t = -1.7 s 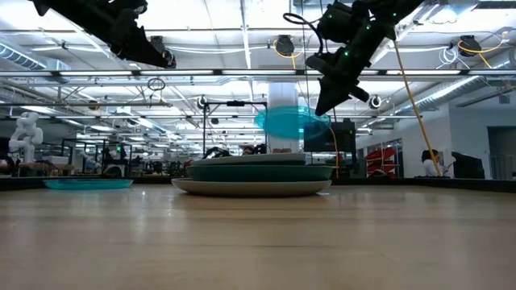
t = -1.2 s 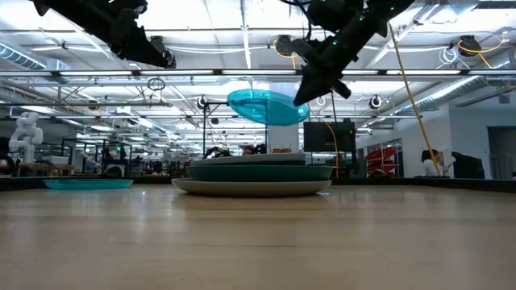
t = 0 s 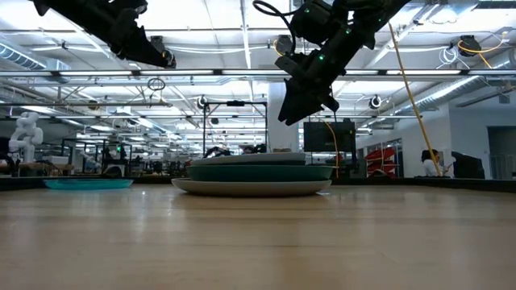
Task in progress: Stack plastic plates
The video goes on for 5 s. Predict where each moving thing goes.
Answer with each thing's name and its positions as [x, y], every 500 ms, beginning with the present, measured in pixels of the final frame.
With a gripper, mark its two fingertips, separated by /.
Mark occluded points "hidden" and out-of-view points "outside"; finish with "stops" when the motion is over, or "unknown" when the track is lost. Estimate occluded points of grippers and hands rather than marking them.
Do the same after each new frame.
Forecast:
robot's left gripper: [167, 65]/[167, 64] [164, 83]/[166, 81] [136, 146]/[140, 147] [114, 172]/[118, 174] [109, 174]/[114, 175] [112, 174]/[113, 174] [110, 172]/[116, 174] [121, 170]/[130, 172] [112, 184]/[120, 189] [119, 186]/[121, 188] [119, 186]/[120, 186]
robot's right gripper: [278, 120]/[285, 124] [259, 92]/[264, 95] [278, 56]/[282, 59] [298, 36]/[301, 40] [299, 40]/[302, 43] [300, 45]/[303, 48] [301, 47]/[304, 50] stops

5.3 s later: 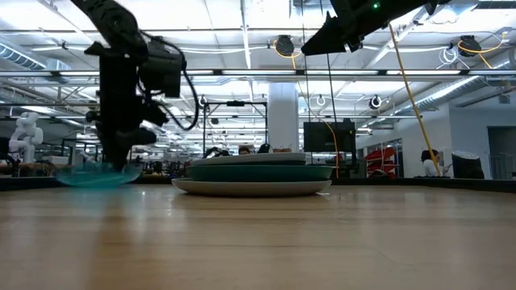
translucent blue plate: [98, 175] [146, 148] [195, 121] [224, 112] [223, 130] [221, 148] [221, 155] [163, 170] [86, 189] [81, 190] [77, 190]
robot's left gripper: [120, 171]/[120, 171] [167, 133]/[167, 133] [206, 96]/[206, 96] [222, 81]/[222, 81] [223, 81]/[222, 80] [220, 85]/[219, 84] [204, 133]/[202, 135] [178, 138]/[175, 140] [157, 139]/[153, 140] [100, 168]/[95, 168] [104, 166]/[101, 166]
robot's right gripper: [302, 50]/[305, 52] [302, 50]/[305, 52] [302, 51]/[305, 53] [303, 52]/[306, 54] [303, 53]/[306, 55] [304, 60]/[307, 63] [308, 68]/[310, 72] [308, 69]/[310, 72] [308, 69]/[310, 72] [309, 72]/[311, 75] [311, 75]/[314, 78]

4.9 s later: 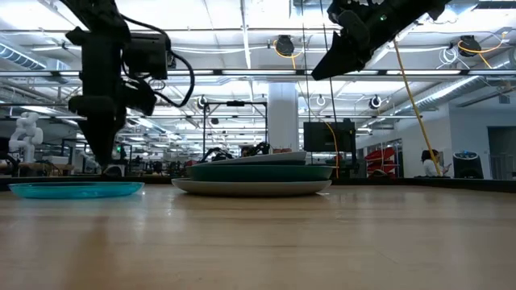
robot's left gripper: [107, 164]/[105, 165] [107, 169]/[104, 170] [117, 170]/[114, 169] [108, 188]/[103, 188] [132, 173]/[129, 168] [122, 152]/[119, 154] [112, 167]/[112, 171] [111, 192]/[110, 197] [120, 158]/[118, 159] [135, 91]/[136, 96] [128, 19]/[133, 18]
robot's right gripper: [311, 75]/[313, 78] [312, 76]/[314, 78] [311, 76]/[314, 78] [316, 76]/[318, 81] [333, 49]/[332, 60] [344, 23]/[342, 41] [341, 49]/[339, 68] [347, 50]/[343, 70] [333, 45]/[332, 65] [275, 27]/[279, 42] [206, 47]/[212, 52]

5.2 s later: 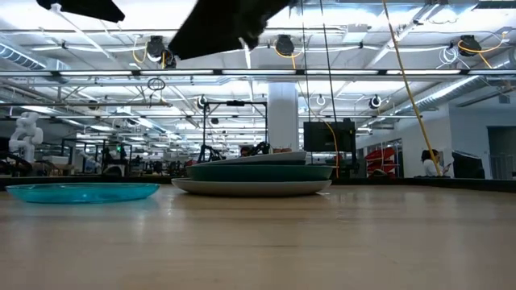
translucent blue plate: [83, 193] [83, 193] [83, 193] [83, 193] [83, 193] [85, 192] [92, 187] [100, 183] [107, 163] [116, 138] [160, 111]
robot's right gripper: [174, 49]/[182, 54] [117, 113]/[126, 109] [76, 149]/[90, 141] [90, 173]/[102, 162] [100, 186]/[109, 175] [104, 207]/[111, 195] [106, 205]/[108, 202] [106, 202]/[106, 202] [103, 178]/[103, 178] [110, 129]/[110, 129] [154, 98]/[154, 98]

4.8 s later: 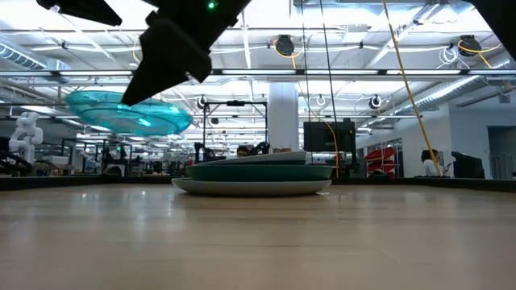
translucent blue plate: [128, 113] [207, 110] [244, 130] hidden hidden hidden hidden hidden hidden hidden hidden
robot's left gripper: [117, 24]/[121, 24] [117, 24]/[121, 24] [116, 26]/[120, 26] [116, 26]/[121, 26] [118, 26]/[122, 25] [117, 27]/[121, 26] [121, 25]/[126, 23] [136, 32]/[140, 29] [182, 35]/[179, 32] [247, 141]/[246, 142] [251, 181]/[254, 184]
robot's right gripper: [125, 101]/[125, 101] [202, 104]/[202, 104] [238, 121]/[238, 121] [239, 129]/[240, 127] [249, 120]/[249, 116] [275, 109]/[276, 106] [291, 108]/[291, 107] [327, 85]/[325, 86] [352, 68]/[348, 71] stops

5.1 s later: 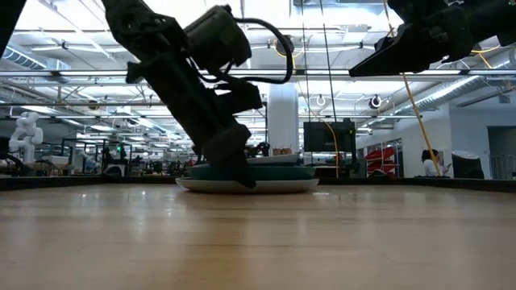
robot's left gripper: [250, 179]/[253, 183] [243, 132]/[242, 134] [195, 72]/[191, 69] [154, 52]/[150, 48] [133, 63]/[128, 58] [122, 78]/[118, 73] [124, 88]/[121, 82] [125, 91]/[123, 86] stops
robot's right gripper: [354, 70]/[349, 72] [360, 73]/[355, 75] [378, 66]/[372, 69] [384, 62]/[377, 65] [388, 58]/[380, 62] [402, 48]/[394, 53] [414, 38]/[406, 44] [414, 72]/[405, 79] [412, 74]/[403, 80] [411, 69]/[402, 75] [411, 69]/[402, 75]

